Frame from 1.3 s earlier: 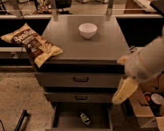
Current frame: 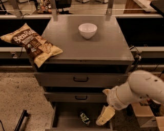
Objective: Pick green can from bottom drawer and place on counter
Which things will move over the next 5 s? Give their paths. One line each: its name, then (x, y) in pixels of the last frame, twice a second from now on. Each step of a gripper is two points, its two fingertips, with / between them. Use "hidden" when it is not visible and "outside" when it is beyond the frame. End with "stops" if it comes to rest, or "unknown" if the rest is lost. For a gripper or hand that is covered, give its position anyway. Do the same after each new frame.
robot gripper: (103, 91)/(97, 124) (102, 95)/(95, 125) (101, 99)/(93, 126) (99, 102)/(91, 127) (95, 104)/(86, 126) (92, 108)/(83, 129) (91, 109)/(82, 129) (90, 109)/(82, 129) (89, 108)/(81, 127) (89, 107)/(80, 125) (90, 106)/(80, 122)

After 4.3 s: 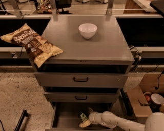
green can: (85, 118) (85, 118) (85, 118) (85, 118) (85, 118) (85, 117) (85, 115) (85, 114) (86, 116) (85, 117) (84, 117)
robot gripper: (89, 108)/(79, 126) (90, 107)/(80, 123) (90, 108)/(81, 124) (91, 110)/(82, 124) (90, 111)/(83, 123) (90, 113)/(85, 122) (89, 112)/(85, 120) (89, 110)/(86, 119) (89, 112)/(88, 123) (88, 112)/(87, 123) (87, 111)/(87, 123)

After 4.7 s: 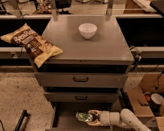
green can: (84, 117) (84, 117) (83, 117) (83, 112) (83, 108) (83, 105) (84, 93) (86, 74) (88, 66) (87, 62) (85, 54)
robot gripper: (88, 112)/(87, 123) (87, 111)/(87, 123) (86, 110)/(88, 124) (86, 104)/(89, 120) (86, 100)/(88, 116) (86, 97)/(89, 113) (87, 85)/(91, 101) (90, 66)/(93, 82) (91, 58)/(94, 74) (90, 54)/(94, 70) (88, 46)/(91, 61)

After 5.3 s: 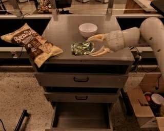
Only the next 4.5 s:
green can: (83, 49) (81, 49) (79, 50) (79, 46) (83, 43) (85, 45) (88, 46) (87, 47) (87, 48) (87, 48)
robot gripper: (87, 41)/(90, 54) (85, 42)/(87, 55) (83, 43)/(85, 56) (84, 39)/(84, 52) (89, 38)/(86, 50) (91, 39)/(88, 50) (93, 40)/(90, 51) (93, 39)/(89, 53) (97, 35)/(90, 59) (102, 33)/(94, 57)

